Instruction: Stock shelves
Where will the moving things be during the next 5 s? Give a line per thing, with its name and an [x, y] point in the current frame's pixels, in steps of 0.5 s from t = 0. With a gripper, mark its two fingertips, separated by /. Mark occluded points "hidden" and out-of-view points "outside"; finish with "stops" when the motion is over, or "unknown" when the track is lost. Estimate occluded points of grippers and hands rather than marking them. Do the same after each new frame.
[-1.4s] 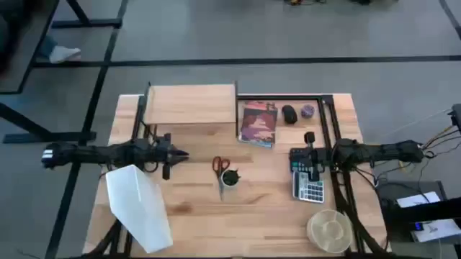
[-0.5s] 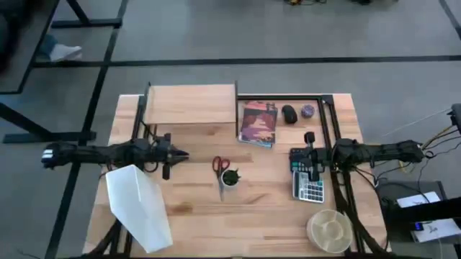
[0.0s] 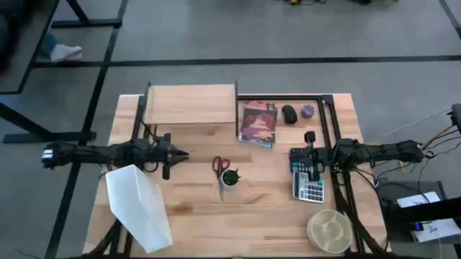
small potted succulent: [230, 178] [230, 178] [230, 178] [230, 178] [230, 178] [230, 178] [230, 178] [230, 178] [230, 166] [218, 124] [214, 107]
left gripper: [189, 155]/[189, 157] [190, 155]/[189, 158] [190, 156]/[189, 159] [192, 156]/[191, 161] [197, 155]/[195, 165] [199, 157]/[198, 167] [200, 158]/[198, 167] [200, 158]/[198, 167] [200, 155]/[199, 164] stops
right gripper: [289, 159]/[289, 157] [279, 164]/[279, 162] [268, 170]/[268, 167] [258, 176]/[258, 169] [247, 183]/[248, 169] [236, 189]/[239, 171] [224, 189]/[227, 170] [223, 187]/[225, 171] [220, 176]/[224, 160] [210, 132]/[214, 117] [204, 112]/[210, 99]

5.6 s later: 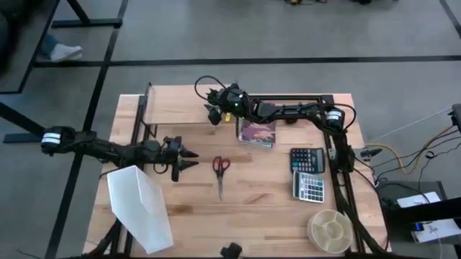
left gripper: [200, 156]/[199, 163] [200, 156]/[199, 163] [203, 154]/[202, 162] [207, 152]/[206, 161] [215, 135]/[216, 143] [221, 121]/[225, 127] [221, 115]/[224, 121] [221, 110]/[224, 116] [211, 109]/[214, 115] [205, 112]/[208, 117] [205, 114]/[207, 119]
right gripper: [204, 105]/[211, 93] [203, 106]/[211, 91] [210, 112]/[218, 93] [216, 117]/[224, 94] [229, 147]/[235, 126] [239, 171]/[245, 151] [242, 170]/[247, 152] [246, 169]/[250, 152] [254, 146]/[258, 131] [267, 121]/[273, 108] [291, 108]/[301, 100]

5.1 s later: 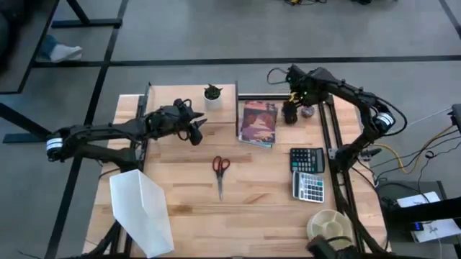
left gripper: [205, 114]/[207, 119] [205, 116]/[208, 121] [205, 117]/[208, 122] [205, 118]/[208, 124] [205, 119]/[208, 124] [205, 119]/[208, 124] [205, 119]/[208, 124] [205, 120]/[207, 125] [204, 121]/[207, 126] stops
right gripper: [297, 106]/[308, 99] [300, 107]/[311, 102] [302, 108]/[314, 104] [305, 107]/[317, 105] [306, 101]/[319, 100] [305, 100]/[318, 98] [304, 100]/[317, 97] [302, 103]/[314, 99] [296, 116]/[305, 105] [298, 149]/[300, 135] [305, 193]/[302, 179]

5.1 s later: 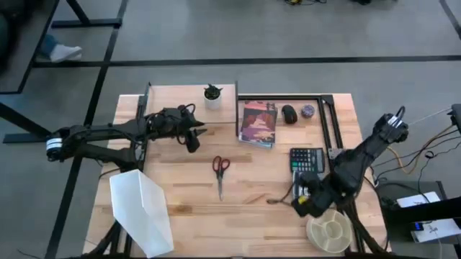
round cream desk organizer: [330, 231] [330, 231] [330, 231] [329, 231] [328, 231] [315, 224] [293, 210] [273, 195] [252, 181] [231, 166] [212, 149]
left gripper: [205, 124]/[207, 129] [205, 124]/[207, 129] [205, 124]/[207, 129] [202, 120]/[204, 126] [199, 117]/[201, 122] [190, 113]/[192, 119] [189, 114]/[191, 120] [191, 118]/[192, 124] [194, 123]/[195, 128] [192, 125]/[193, 131] [188, 126]/[189, 132]
right gripper: [307, 201]/[302, 188] [315, 218]/[308, 206] [323, 235]/[314, 224] [322, 236]/[315, 228] [321, 237]/[317, 232] [308, 231]/[305, 228] [287, 218]/[284, 214] [267, 204]/[265, 200] [249, 193]/[249, 189] [231, 178]/[232, 174] [214, 160]/[215, 157]

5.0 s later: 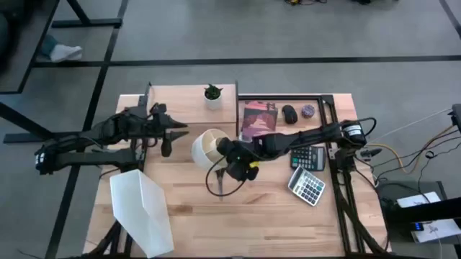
small potted succulent: [212, 98] [212, 98] [212, 98] [212, 98] [212, 98] [212, 98] [211, 99] [207, 102] [202, 106] [198, 108] [194, 107]
round cream desk organizer: [212, 149] [203, 134] [194, 106] [198, 87] [211, 66] [220, 70] [229, 74] [227, 77] [221, 82] [216, 85] [213, 87]
left gripper: [188, 126]/[189, 132] [183, 117]/[185, 127] [173, 106]/[178, 116] [171, 103]/[177, 112] [169, 101]/[175, 109] [171, 104]/[177, 111] [173, 107]/[180, 113] [179, 109]/[185, 116] [186, 110]/[193, 119] [187, 110]/[195, 119] [181, 106]/[190, 116]
right gripper: [214, 160]/[215, 157] [207, 142]/[209, 139] [200, 115]/[202, 111] [201, 97]/[203, 94] [211, 78]/[213, 75] [218, 80]/[220, 77] [225, 82]/[228, 80] [222, 85]/[225, 83] [217, 90]/[220, 87] [213, 94]/[216, 91] [210, 95]/[212, 93]

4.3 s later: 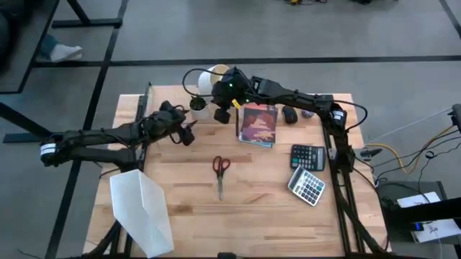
small potted succulent: [199, 108] [196, 107] [193, 106] [189, 106] [187, 105] [181, 105] stops
round cream desk organizer: [218, 84] [214, 86] [211, 88] [207, 89] [202, 91] [197, 94] [203, 95] [209, 96] [214, 98] [213, 100] [214, 101]
left gripper: [189, 111]/[197, 121] [183, 108]/[192, 117] [178, 105]/[187, 114] [172, 101]/[181, 110] stops
right gripper: [214, 93]/[217, 90] [211, 95]/[214, 92] [208, 97]/[211, 94] [205, 99]/[207, 96] [200, 101]/[202, 99] [196, 105]/[198, 102] [202, 105]/[204, 102] [208, 106]/[210, 103] [213, 106]/[215, 103] [209, 110]/[213, 102] [209, 114]/[215, 99]

